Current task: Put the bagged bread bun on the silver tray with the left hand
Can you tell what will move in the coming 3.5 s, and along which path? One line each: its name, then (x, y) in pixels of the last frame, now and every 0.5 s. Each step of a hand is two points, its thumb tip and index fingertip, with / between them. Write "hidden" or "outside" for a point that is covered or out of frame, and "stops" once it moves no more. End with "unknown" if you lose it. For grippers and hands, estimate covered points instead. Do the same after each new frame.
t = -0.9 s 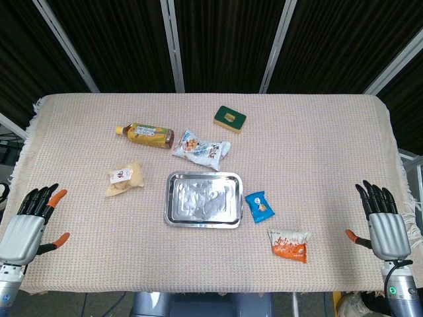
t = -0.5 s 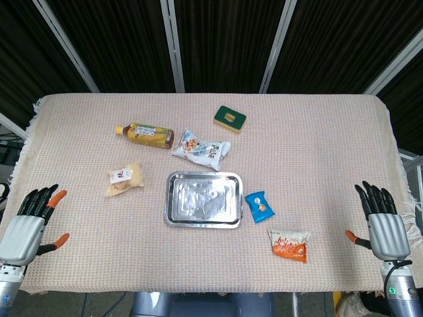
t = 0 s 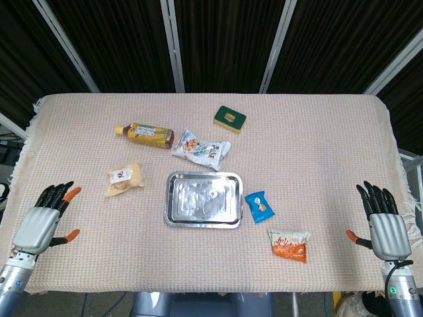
bagged bread bun: (125, 179) (125, 179) (125, 179) (131, 178) (156, 172) (191, 190) (210, 201) (210, 201)
left robot hand: (79, 230)/(80, 188) (102, 207)/(110, 169) (123, 195)/(133, 162) (137, 182)/(139, 164) (159, 178)/(165, 160) (189, 191)/(199, 171) (177, 188)/(188, 154) (124, 188)/(129, 150)
right robot hand: (348, 231)/(357, 186) (350, 232)/(361, 186) (352, 232)/(364, 187) (353, 232)/(365, 187) (352, 232)/(364, 186) (353, 231)/(364, 186) (353, 232)/(366, 187) (350, 230)/(361, 186)

